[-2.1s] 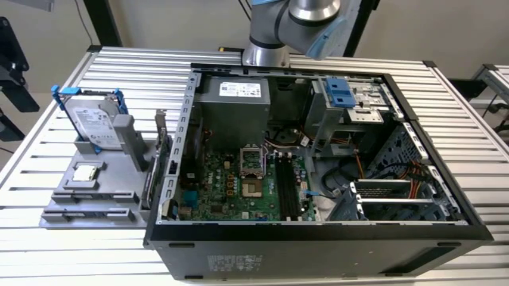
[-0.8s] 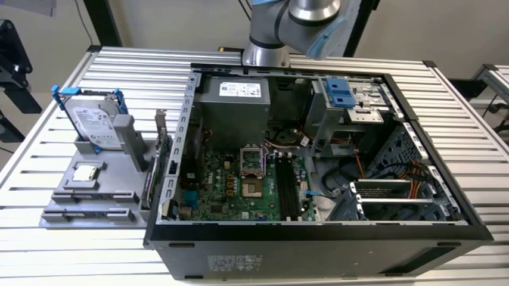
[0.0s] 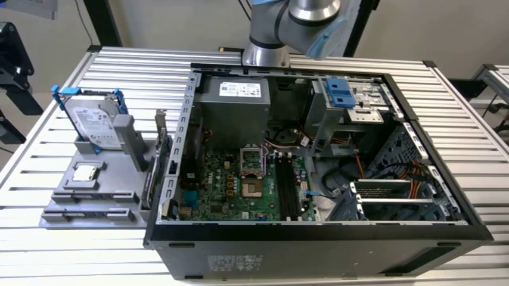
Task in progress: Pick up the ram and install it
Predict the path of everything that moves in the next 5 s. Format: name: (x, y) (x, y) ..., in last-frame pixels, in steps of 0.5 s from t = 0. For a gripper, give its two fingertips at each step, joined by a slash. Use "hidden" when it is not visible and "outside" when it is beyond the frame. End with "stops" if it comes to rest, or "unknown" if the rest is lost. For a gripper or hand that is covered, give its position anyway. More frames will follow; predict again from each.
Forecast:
gripper: (36, 95)/(4, 147) (37, 97)/(5, 149) (38, 98)/(6, 150) (39, 98)/(6, 150) (39, 100)/(7, 151) (40, 101)/(7, 152) (41, 102)/(9, 154) (42, 104)/(10, 155) (43, 105)/(11, 157) stops

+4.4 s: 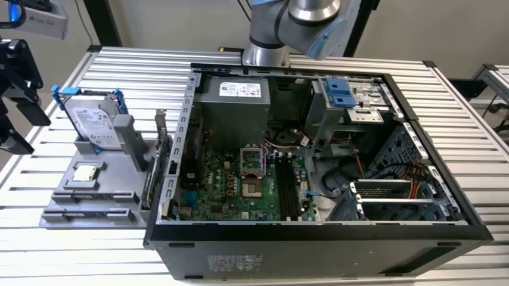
gripper: (44, 107)/(12, 158) (45, 108)/(14, 159) (46, 109)/(15, 161) (47, 111)/(16, 162) (48, 112)/(17, 163) (49, 113)/(18, 164) (50, 114)/(19, 165) (50, 115)/(20, 166) (51, 116)/(21, 167) stops

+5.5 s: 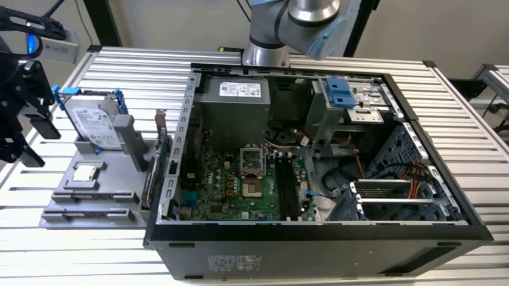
gripper: (55, 121)/(25, 171) (55, 123)/(25, 173) (56, 124)/(26, 175) (56, 125)/(27, 176) (57, 127)/(28, 177) (58, 128)/(29, 178) (59, 129)/(30, 180) (60, 131)/(32, 181) (61, 132)/(33, 182) stops

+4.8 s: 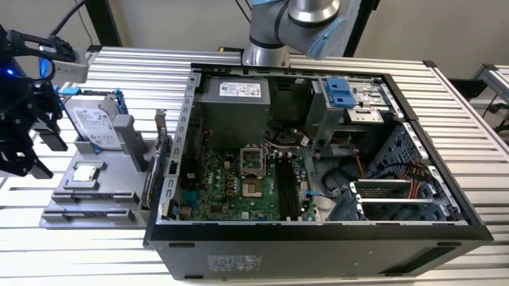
gripper: (62, 134)/(34, 184) (62, 135)/(35, 185) (63, 136)/(36, 186) (64, 137)/(37, 187) (64, 138)/(38, 188) (65, 139)/(38, 189) (65, 140)/(39, 189) (66, 141)/(40, 190) (67, 142)/(41, 191) stops

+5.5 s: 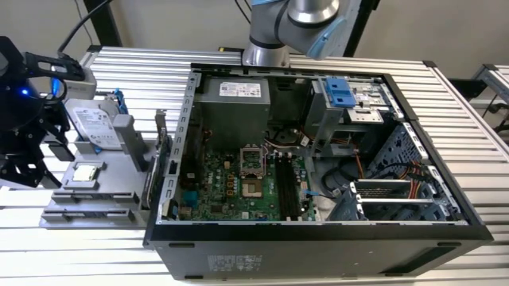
gripper: (69, 145)/(44, 194) (70, 146)/(45, 195) (70, 148)/(45, 196) (70, 150)/(44, 199) (69, 153)/(44, 202) (69, 155)/(43, 205) (68, 157)/(43, 208) (69, 159)/(44, 209) stops

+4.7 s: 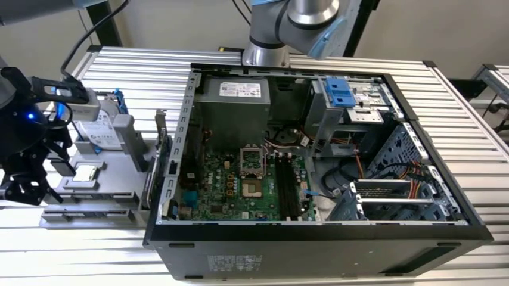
gripper: (70, 160)/(45, 211) (71, 161)/(46, 211) (71, 162)/(47, 212) (72, 163)/(48, 213) (73, 164)/(49, 214) (74, 165)/(50, 215) (75, 166)/(51, 216) (77, 167)/(54, 216) (78, 168)/(56, 217) stops

